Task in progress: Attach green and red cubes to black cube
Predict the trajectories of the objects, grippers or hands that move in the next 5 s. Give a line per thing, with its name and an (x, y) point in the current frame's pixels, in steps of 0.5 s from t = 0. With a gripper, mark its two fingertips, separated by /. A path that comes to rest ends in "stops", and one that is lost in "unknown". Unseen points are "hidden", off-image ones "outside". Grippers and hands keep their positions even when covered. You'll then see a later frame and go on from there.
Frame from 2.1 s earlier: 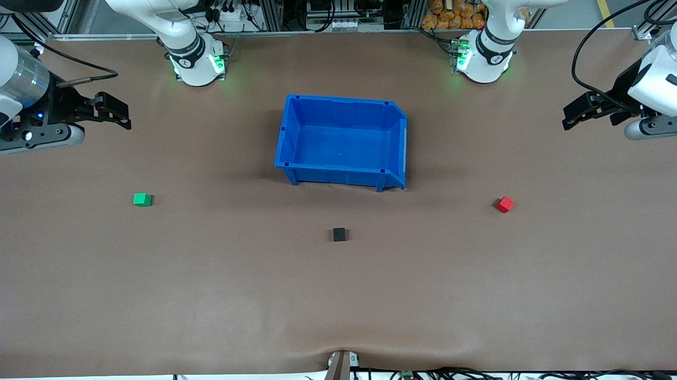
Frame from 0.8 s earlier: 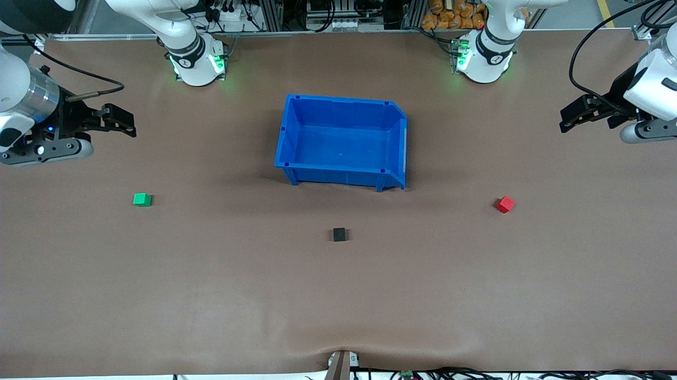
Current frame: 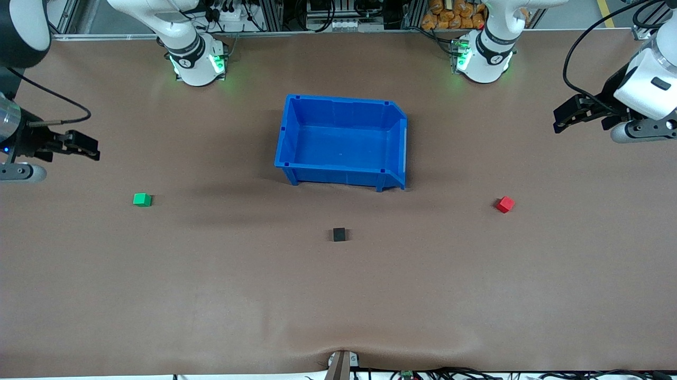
green cube: (142, 199) (142, 199) (142, 199) (142, 199) (142, 199) (142, 200) (142, 200) (142, 201) (145, 208) (146, 223) (180, 235)
robot's left gripper: (559, 132)/(604, 128) (558, 132)/(603, 128) (554, 136)/(599, 132) (540, 158)/(581, 153) (525, 196)/(558, 185) (517, 206)/(542, 188) (509, 217)/(527, 195) (522, 218)/(537, 196) (514, 222)/(527, 200) (506, 218)/(519, 197) (503, 211)/(509, 202)
robot's right gripper: (54, 157)/(98, 156) (54, 168)/(94, 170) (73, 181)/(107, 183) (101, 185)/(131, 186) (116, 195)/(144, 192) (125, 198)/(151, 195) (132, 197)/(151, 195) (138, 198)/(149, 197) (139, 205)/(149, 201) (134, 227)/(143, 217) (174, 242)/(177, 229)

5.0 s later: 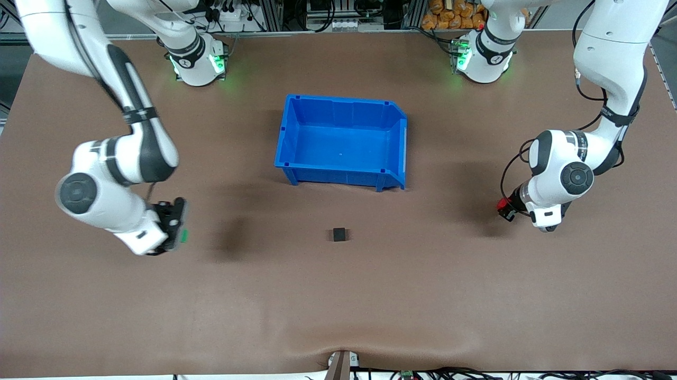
green cube: (180, 235) hidden hidden hidden hidden hidden hidden hidden hidden hidden (327, 234)
red cube: (505, 205) (500, 208) (451, 226) (412, 245) (389, 248) (377, 242) (366, 237) (360, 236) (354, 234) stops
robot's left gripper: (503, 211)/(509, 202) (499, 213)/(504, 204) (447, 231)/(450, 219) (418, 256)/(418, 243) (388, 254)/(387, 241) (377, 246)/(375, 234) (366, 241)/(365, 229) (362, 239)/(361, 227) (359, 237)/(358, 226) (355, 237)/(354, 225) (352, 235)/(351, 224)
robot's right gripper: (174, 242)/(177, 229) (226, 247)/(226, 234) (281, 232)/(281, 220) (299, 237)/(300, 225) (312, 237)/(313, 225) (318, 237)/(320, 226) (318, 239)/(320, 228) (319, 247)/(324, 223) (313, 249)/(320, 222) (252, 256)/(268, 226) (128, 248)/(162, 218)

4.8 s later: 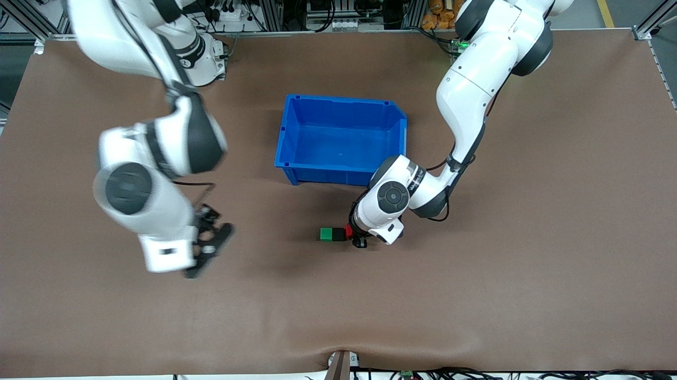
robot's left gripper: (352, 235)/(350, 223) (352, 236)/(350, 225) (351, 239)/(349, 227) (350, 240)/(348, 225) (351, 243)/(350, 214) (384, 224)/(393, 191) (483, 188)/(507, 157) (561, 137)/(604, 120) (587, 118)/(635, 108) (596, 117)/(644, 109) (599, 117)/(648, 110)
robot's right gripper: (184, 259)/(210, 229) (57, 214)/(102, 192) (34, 159)/(80, 152) (32, 131)/(74, 132) (36, 130)/(77, 132) (38, 128)/(78, 130) (35, 124)/(76, 125) stops

